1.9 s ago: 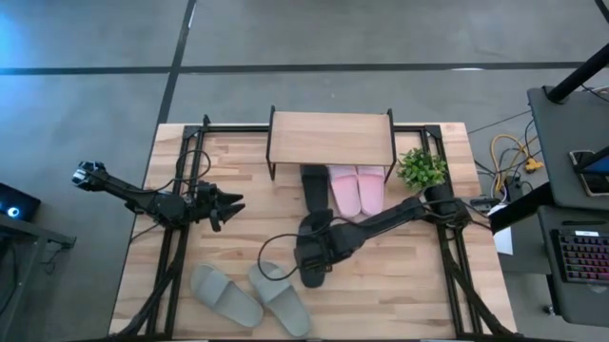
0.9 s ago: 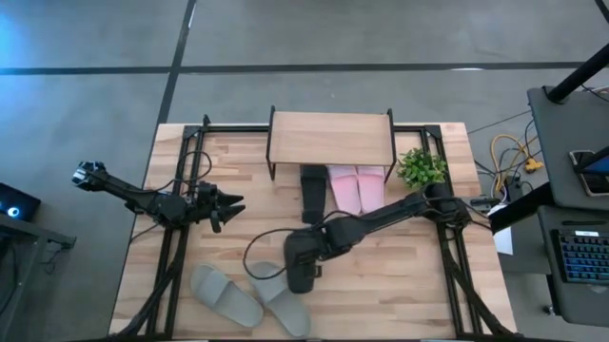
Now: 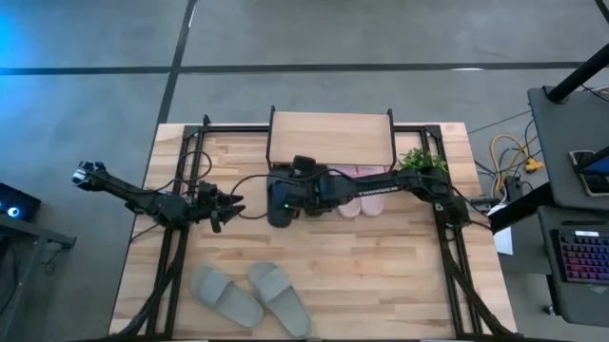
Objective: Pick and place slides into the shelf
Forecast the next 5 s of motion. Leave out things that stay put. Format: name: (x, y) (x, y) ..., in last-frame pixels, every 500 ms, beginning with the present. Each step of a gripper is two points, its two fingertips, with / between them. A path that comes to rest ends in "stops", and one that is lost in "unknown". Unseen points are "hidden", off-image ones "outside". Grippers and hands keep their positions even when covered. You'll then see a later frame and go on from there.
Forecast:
black slide sandal: (281, 196) (284, 189) (287, 190) (290, 191) (291, 191) (290, 189) (289, 187) (289, 183) stops
robot's right gripper: (286, 179)/(286, 179) (290, 171)/(290, 171) (292, 175)/(292, 174) (294, 177)/(295, 173) (293, 186)/(297, 176) (304, 221)/(306, 217) (295, 225)/(295, 225) (287, 214)/(287, 214) (276, 212)/(276, 211) stops

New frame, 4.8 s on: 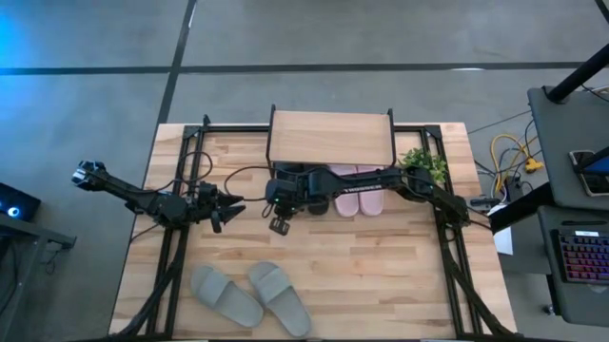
robot's left gripper: (243, 199)/(245, 207) (243, 199)/(245, 207) (243, 199)/(245, 207) (243, 199)/(245, 206) (242, 195)/(241, 200) (239, 188)/(238, 193) (220, 167)/(215, 174) (208, 159)/(201, 165) (203, 157)/(197, 163) (206, 161)/(198, 168) (217, 176)/(207, 182)
robot's right gripper: (277, 212)/(277, 211) (277, 194)/(277, 194) (276, 184)/(276, 183) (284, 182)/(284, 182) (280, 172)/(280, 172) (281, 164)/(281, 164) (288, 159)/(288, 158) (291, 148)/(291, 148) (292, 144)/(292, 144) (300, 186)/(300, 186) (325, 228)/(325, 227)

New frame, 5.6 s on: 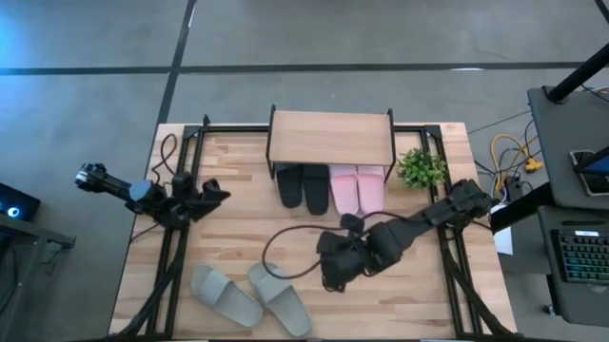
grey slide sandal: (280, 298) (280, 298) (280, 298) (280, 298) (280, 298) (281, 295) (281, 254) (311, 184) (347, 141) stops
robot's left gripper: (231, 195)/(223, 203) (230, 201)/(225, 211) (217, 190)/(211, 199) (218, 187)/(213, 196) (220, 188)/(215, 198) (221, 186)/(217, 195) (222, 187)/(218, 195) (223, 188)/(221, 196) (233, 192)/(232, 203) stops
robot's right gripper: (327, 251)/(328, 251) (314, 263)/(316, 253) (301, 287)/(299, 270) (294, 296)/(292, 279) (286, 292)/(285, 275) (283, 281)/(283, 272) (277, 238)/(277, 238) (320, 172)/(320, 172) (365, 131)/(365, 131) (362, 130)/(363, 130) (361, 135)/(368, 134)

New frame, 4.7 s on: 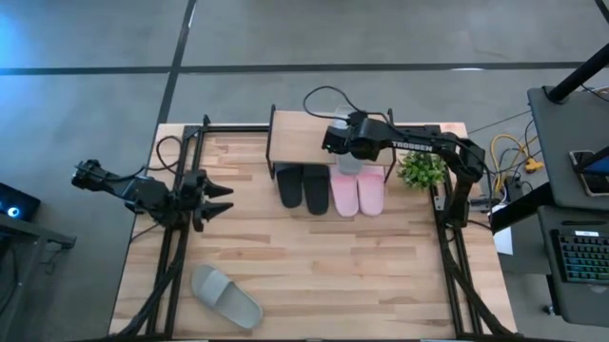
robot's left gripper: (234, 192)/(235, 203) (233, 191)/(234, 203) (234, 198)/(233, 209) (234, 203)/(235, 213) (231, 218)/(235, 229) (229, 246)/(235, 257) (220, 260)/(227, 270) (220, 279)/(227, 289) (214, 289)/(222, 298) (209, 283)/(217, 292) (209, 279)/(210, 281)
robot's right gripper: (363, 131)/(364, 131) (359, 140)/(369, 137) (352, 150)/(364, 145) (342, 157)/(354, 151) (345, 204)/(355, 195) (365, 242)/(373, 231) (384, 249)/(393, 240) (397, 260)/(406, 251) stops

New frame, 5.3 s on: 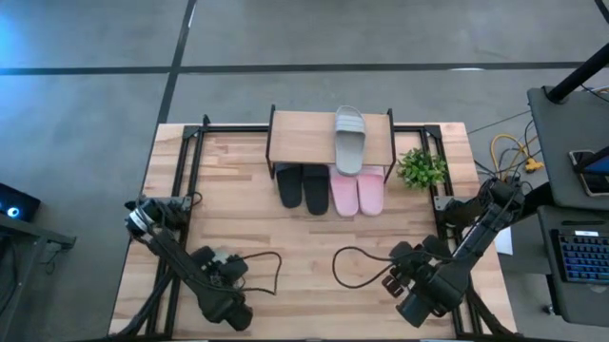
grey slide sandal: (228, 286) (268, 242) (296, 163) (312, 137) (317, 129) (317, 133) stops
robot's left gripper: (222, 269)/(222, 269) (264, 216)/(264, 216) (287, 135)/(287, 135) (307, 114)/(307, 114) (313, 107)/(313, 107) (315, 112)/(318, 119) (309, 109)/(314, 122) (296, 124)/(299, 130) (291, 108)/(291, 108) (292, 106)/(292, 106) (300, 115)/(300, 115)
robot's right gripper: (396, 261)/(406, 252) (392, 257)/(403, 250) (381, 240)/(393, 236) (376, 225)/(388, 224) (378, 227)/(390, 227) (378, 227)/(390, 227) (378, 227)/(390, 226) (377, 194)/(384, 193) (381, 146)/(381, 146) (374, 134)/(374, 134) (369, 131)/(369, 131)

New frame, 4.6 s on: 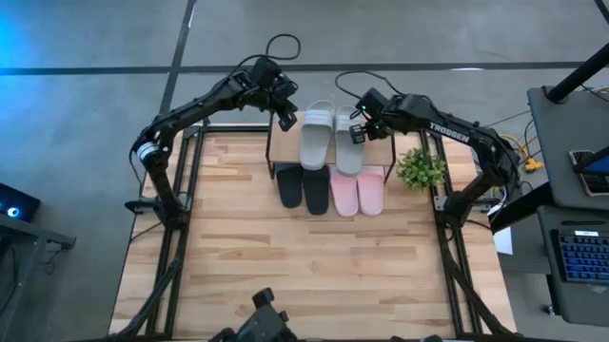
robot's left gripper: (294, 107)/(294, 107) (301, 116)/(301, 116) (302, 123)/(302, 123) (292, 121)/(292, 121) (269, 117)/(269, 117) (265, 142)/(265, 142) (268, 146)/(268, 146) (269, 156)/(269, 156) (253, 159)/(253, 159) (259, 162)/(259, 162) (272, 164)/(272, 164)
robot's right gripper: (371, 133)/(371, 133) (367, 131)/(367, 131) (365, 130)/(365, 130) (372, 126)/(372, 126) (376, 131)/(376, 131) (373, 139)/(373, 139) (372, 141)/(372, 141) (372, 141)/(372, 141) (378, 163)/(378, 163) (369, 178)/(369, 178) (369, 179)/(369, 179)

